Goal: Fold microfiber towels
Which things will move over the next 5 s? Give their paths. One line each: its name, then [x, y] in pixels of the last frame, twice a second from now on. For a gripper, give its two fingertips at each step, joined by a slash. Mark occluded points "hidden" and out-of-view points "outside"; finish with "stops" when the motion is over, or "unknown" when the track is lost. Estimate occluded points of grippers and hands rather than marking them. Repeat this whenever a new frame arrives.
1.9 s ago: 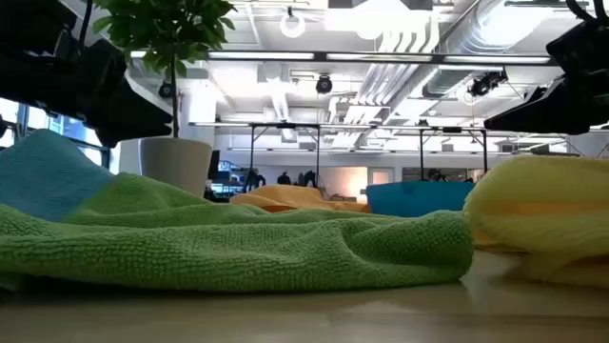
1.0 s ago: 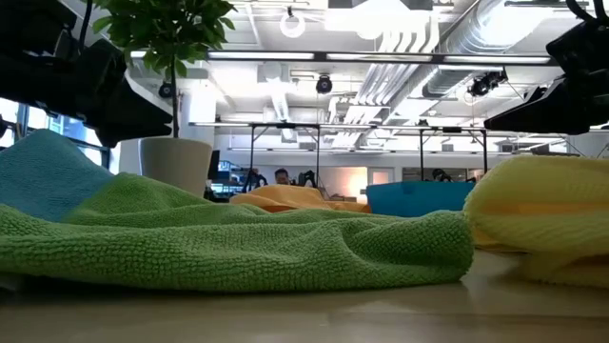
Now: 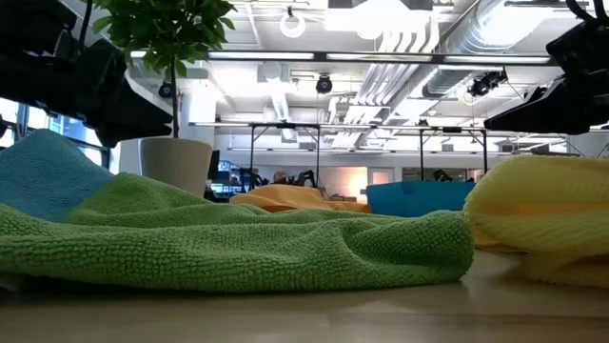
robot's left gripper: [170, 123]/[171, 112] [170, 123]/[171, 112] [171, 121]/[172, 110] [170, 120]/[168, 101] [170, 115]/[166, 94] [171, 118]/[169, 104] [166, 129]/[164, 114] [174, 87]/[166, 65] [183, 38]/[170, 14] [207, 47]/[192, 21] [220, 77]/[200, 52]

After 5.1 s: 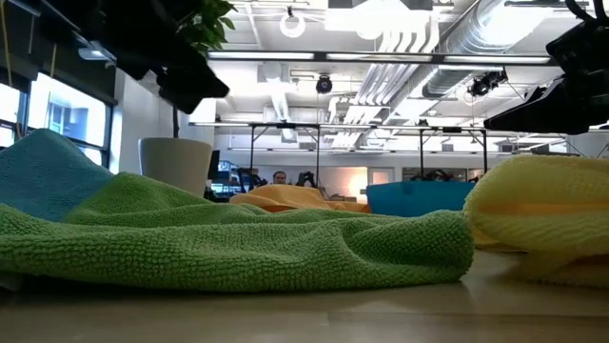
green microfiber towel: [232, 243] [232, 243] [232, 243] [232, 243] [232, 243] [240, 243] [254, 243] [267, 243] stops
robot's left gripper: [229, 82]/[209, 57] [238, 170]/[225, 164] [218, 195]/[205, 195] [219, 195]/[208, 196] [214, 198]/[204, 196] [241, 227]/[234, 232] [295, 220]/[293, 228] [294, 220]/[295, 227] [294, 221]/[295, 228] [289, 225]/[292, 229] [289, 226]/[291, 231]
robot's right gripper: [488, 126]/[484, 126] [488, 126]/[484, 126] [489, 128]/[483, 124] [490, 126]/[484, 126] [489, 121]/[484, 122] [484, 39]/[479, 54] [478, 47]/[475, 63] [441, 79]/[442, 92] [375, 101]/[380, 110] [339, 170]/[346, 173] [336, 201]/[344, 201]

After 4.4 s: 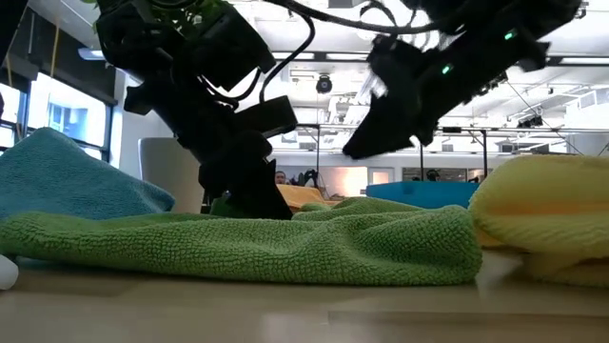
green microfiber towel: [270, 243] [270, 243] [270, 243] [271, 243] [278, 242] [294, 241] [297, 241] [291, 241] [309, 242] [322, 242] [322, 242]
robot's left gripper: [289, 224]/[292, 229] [289, 226]/[291, 231] [289, 226]/[291, 231] [289, 226]/[291, 231] [281, 220]/[282, 223] [249, 206]/[250, 213] [231, 222]/[231, 231] [222, 226]/[220, 236] [220, 225]/[218, 236] [220, 226]/[218, 237] [212, 228]/[209, 239]
robot's right gripper: [342, 156]/[349, 160] [336, 199]/[343, 200] [334, 202]/[343, 206] [326, 226]/[334, 228] [333, 227]/[333, 227] [367, 226]/[367, 226] [376, 227]/[378, 227] [404, 186]/[408, 193] [485, 240]/[485, 243] [478, 179]/[476, 186] [547, 221]/[546, 220]

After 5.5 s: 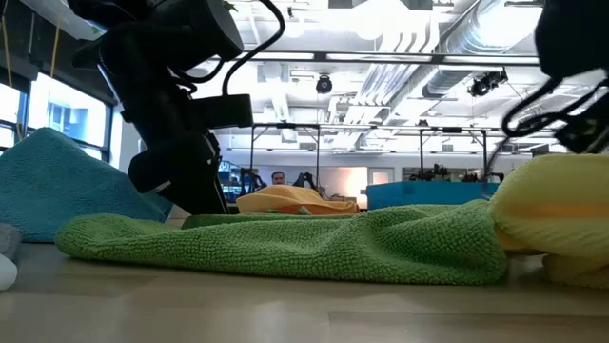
green microfiber towel: [322, 243] [322, 243] [322, 243] [322, 243] [322, 243] [320, 243] [311, 244] stops
robot's left gripper: [213, 227]/[210, 238] [214, 226]/[212, 237] [215, 225]/[213, 237] [216, 225]/[213, 237] [216, 224]/[215, 236] [223, 217]/[219, 225] [205, 224]/[191, 225] [210, 223]/[200, 221] [220, 222]/[214, 221] [223, 221]/[217, 221] [227, 220]/[223, 220]
robot's right gripper: outside [549, 116]/[558, 121] [572, 149]/[572, 172] outside outside outside [460, 154]/[472, 148] [452, 198]/[465, 193] [440, 217]/[453, 223] [449, 219]/[462, 227] [455, 222]/[458, 224]

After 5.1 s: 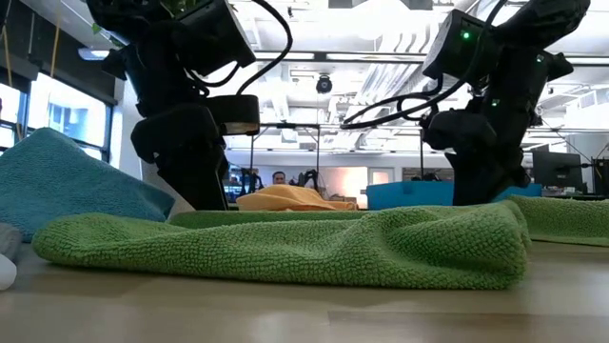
green microfiber towel: [310, 246] [317, 242] [329, 223] [342, 204] [351, 188] [346, 182] [342, 177] [336, 175] [330, 176] [369, 183] [399, 191]
robot's left gripper: [227, 220]/[224, 220] [236, 198]/[234, 194] [327, 88]/[327, 75] [346, 39]/[344, 21] [349, 12]/outside outside outside outside [226, 61]/[165, 15] outside outside
robot's right gripper: [455, 222]/[456, 223] [435, 182]/[435, 183] [408, 86]/[408, 86] [379, 25]/[379, 25] outside outside outside outside outside outside outside

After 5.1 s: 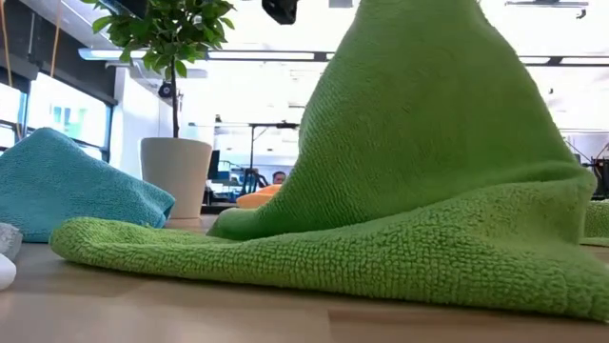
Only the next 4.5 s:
green microfiber towel: [403, 192] [391, 186] [379, 179] [371, 180] [363, 181] [355, 183] [343, 184] [331, 185] stops
robot's left gripper: outside outside outside outside [285, 31]/outside [299, 130]/[288, 116] [266, 148]/[261, 153] [264, 105]/[267, 103] [285, 86]/[300, 78] [294, 109]/[310, 103]
robot's right gripper: outside outside outside outside outside outside [346, 3]/[346, 3] [347, 28]/[347, 28] [345, 35]/[345, 35] [344, 38]/[344, 38]

